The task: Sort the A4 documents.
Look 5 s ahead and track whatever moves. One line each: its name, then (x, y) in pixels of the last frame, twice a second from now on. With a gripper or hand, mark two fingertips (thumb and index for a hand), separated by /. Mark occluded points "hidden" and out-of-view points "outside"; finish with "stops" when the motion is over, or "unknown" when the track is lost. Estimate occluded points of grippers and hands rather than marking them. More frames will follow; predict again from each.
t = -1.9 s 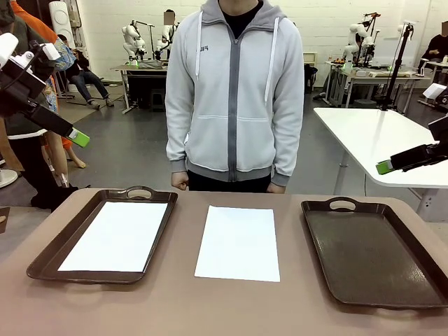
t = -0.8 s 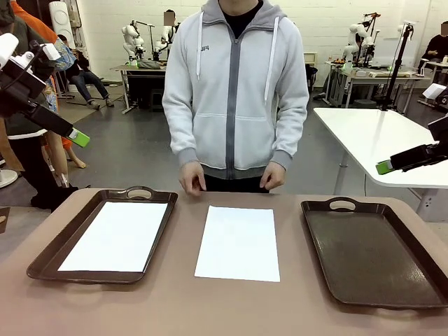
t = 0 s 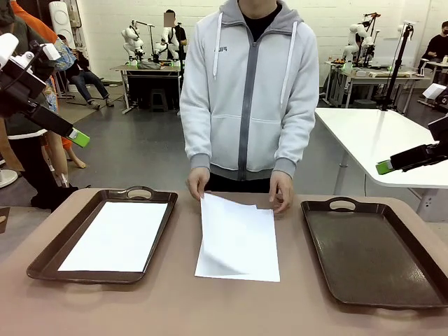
white A4 sheet: (233, 234) (228, 171) (229, 165) (230, 160) (231, 156) (232, 155) (232, 153) (233, 152) (233, 154) (232, 155) (231, 157)
hand on the left: (202, 197)/(198, 200) (200, 161)/(194, 162) (204, 156)/(197, 160) (205, 154)/(198, 158) (203, 154)/(197, 157) (204, 153)/(201, 157) (204, 152)/(206, 156) (205, 151)/(206, 156) (204, 150)/(201, 154) (203, 150)/(198, 154) (202, 152)/(197, 154)
hand on the right: (271, 200)/(275, 212) (264, 165)/(267, 169) (267, 158)/(267, 163) (267, 154)/(265, 160) (269, 157)/(271, 162) (307, 175)/(318, 183) (345, 194)/(365, 203) (366, 203)/(391, 214) (359, 199)/(384, 210) stops
robot's right gripper: (402, 169)/(379, 170) (402, 169)/(379, 170) (402, 169)/(379, 170) (402, 169)/(379, 170) (402, 169)/(379, 170) (402, 169)/(379, 170) (402, 169)/(379, 170) (402, 169)/(379, 170) (402, 169)/(379, 170) (402, 169)/(379, 170) (392, 179)/(368, 181)

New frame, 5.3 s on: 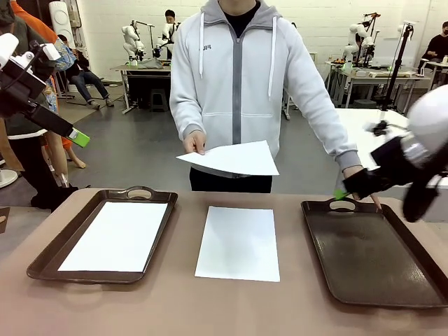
white A4 sheet: (230, 159) (229, 164) (232, 163) (234, 161) (236, 159) (238, 158) (239, 158) (238, 158) (238, 159) (238, 164) (241, 176)
hand on the left: (202, 153)/(196, 155) (201, 156)/(196, 158) (203, 155)/(197, 157) (204, 154)/(198, 156) (205, 152)/(199, 155) (207, 152)/(200, 155) (207, 153)/(201, 155) (207, 153)/(200, 156) (206, 154)/(200, 157) (205, 154)/(199, 157) (204, 158)/(201, 163)
robot's right gripper: (353, 198)/(332, 197) (314, 191)/(295, 177) (301, 193)/(285, 169) (289, 183)/(278, 153) (273, 179)/(264, 148) (266, 178)/(258, 147) (265, 174)/(259, 145) (260, 167)/(257, 154) (257, 161)/(257, 160) stops

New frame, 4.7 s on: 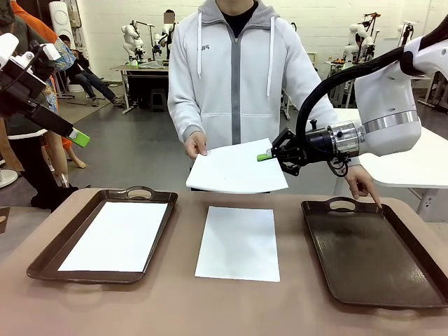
white A4 sheet: (237, 167) (243, 181) (251, 181) (254, 181) (254, 181) (253, 181) (253, 181) (267, 179) (305, 182) (333, 199) (340, 224)
hand on the left: (204, 155)/(198, 158) (203, 160)/(204, 167) (191, 181)/(187, 185) (186, 189)/(180, 192) stops
hand on the right: (356, 198)/(382, 208) (354, 199)/(379, 209) (353, 200)/(378, 210) (353, 199)/(378, 209) (353, 198)/(378, 207) (354, 196)/(379, 205) (356, 193)/(380, 202) (357, 193)/(381, 202) (357, 192)/(382, 201) stops
robot's right gripper: (257, 161)/(257, 161) (257, 161)/(257, 161) (257, 161)/(257, 161) (257, 161)/(257, 161) (257, 161)/(257, 161) (257, 161)/(257, 161) (257, 161)/(257, 161) (262, 161)/(262, 160) (312, 155)/(312, 155) (344, 176)/(344, 175) (348, 204)/(348, 204)

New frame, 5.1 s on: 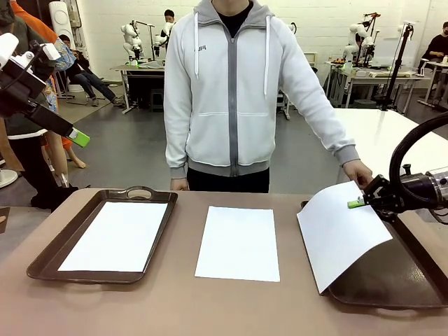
white A4 sheet: (340, 229) (356, 239) (354, 242) (360, 242) (361, 242) (363, 243) (365, 244) (366, 247) stops
hand on the right: (358, 188)/(382, 197) (356, 187)/(380, 196) (356, 188)/(381, 195) (356, 188)/(380, 195) (323, 188)/(338, 194) (290, 188)/(296, 192) (275, 190)/(280, 193) (268, 190)/(274, 193) stops
robot's right gripper: (349, 208)/(349, 208) (368, 222)/(368, 222) (363, 227)/(363, 227) (373, 227)/(373, 227) (375, 235)/(375, 235) (377, 229)/(376, 228) (382, 230)/(375, 226) (397, 230)/(378, 219) (410, 226)/(383, 212) stops

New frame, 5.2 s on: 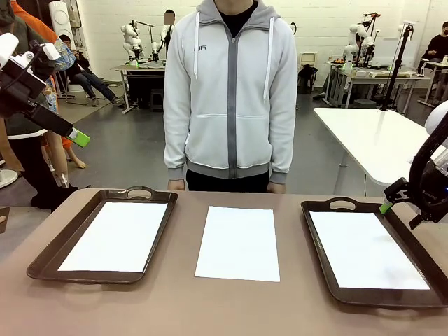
hand on the left: (184, 189)/(178, 192) (184, 189)/(178, 192) (184, 189)/(178, 192) (184, 189)/(179, 192) (185, 189)/(179, 192) (185, 189)/(179, 192) (185, 189)/(180, 192) (186, 189)/(180, 192) (188, 187)/(182, 191) (199, 178)/(195, 184) (210, 188)/(203, 193)
hand on the right: (267, 190)/(274, 194) (268, 190)/(274, 194) (268, 190)/(274, 194) (268, 190)/(274, 195) (268, 190)/(274, 195) (268, 190)/(274, 194) (267, 190)/(274, 194) (267, 190)/(274, 194) (266, 188)/(272, 192) (259, 177)/(266, 182) (258, 176)/(263, 182)
robot's right gripper: (411, 228)/(383, 213) (411, 228)/(383, 213) (411, 228)/(383, 213) (411, 222)/(384, 208) (391, 182)/(372, 177) (377, 143)/(372, 141) (374, 138)/(372, 137) stops

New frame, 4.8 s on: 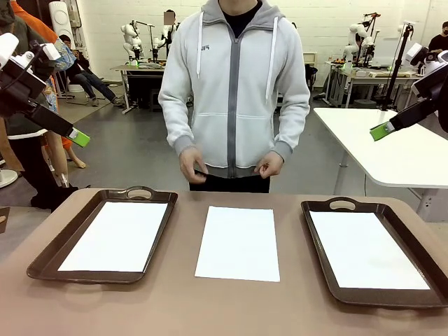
white A4 sheet: (239, 243) (237, 242) (236, 213) (245, 176) (246, 158) (245, 155) (241, 154) (242, 153) (244, 151) (247, 150) (243, 154)
hand on the left: (206, 172)/(202, 181) (214, 212)/(204, 213) (206, 188)/(199, 190) (209, 163)/(209, 167) (214, 153)/(211, 157) (216, 152)/(213, 157) (217, 151)/(213, 156) (207, 154)/(201, 160) (148, 166)/(130, 176) (135, 170)/(116, 182) (137, 170)/(117, 182)
hand on the right: (255, 170)/(262, 176) (261, 186)/(265, 191) (269, 183)/(273, 209) (263, 165)/(268, 175) (263, 158)/(266, 163) (264, 157)/(262, 162) (264, 156)/(261, 161) (267, 154)/(263, 160) (271, 152)/(266, 158) (274, 150)/(270, 157) (266, 152)/(270, 160)

